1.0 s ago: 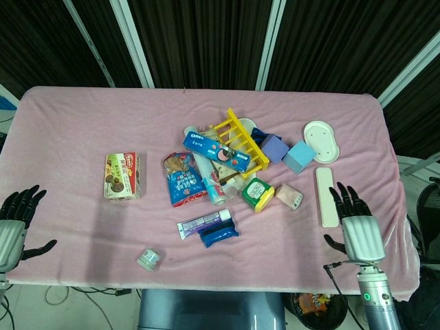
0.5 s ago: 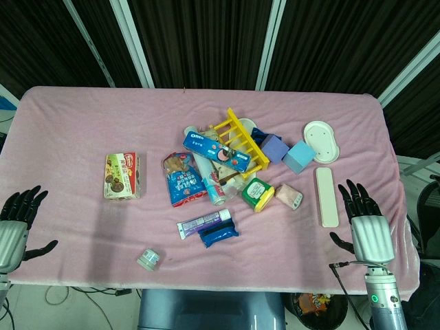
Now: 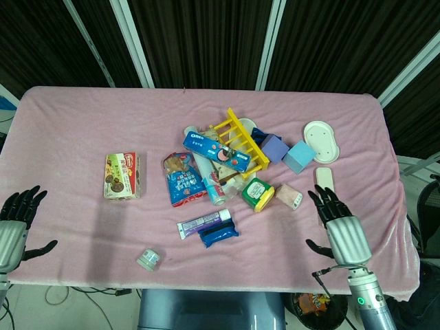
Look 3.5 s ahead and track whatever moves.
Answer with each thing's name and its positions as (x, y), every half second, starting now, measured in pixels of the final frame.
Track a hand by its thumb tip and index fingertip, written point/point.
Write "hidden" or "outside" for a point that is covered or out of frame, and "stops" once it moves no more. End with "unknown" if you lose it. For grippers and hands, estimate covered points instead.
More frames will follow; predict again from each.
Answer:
small blue snack packet: (218, 233) (218, 233) (218, 233) (218, 233) (219, 234) (226, 239) (242, 229) (265, 228)
right robot hand: (306, 240)/(308, 191) (247, 258)/(230, 219) (221, 263)/(206, 234) (214, 255)/(201, 228) (212, 247)/(205, 228) (215, 249)/(210, 232) (229, 239)/(230, 227) (253, 237)/(259, 228)

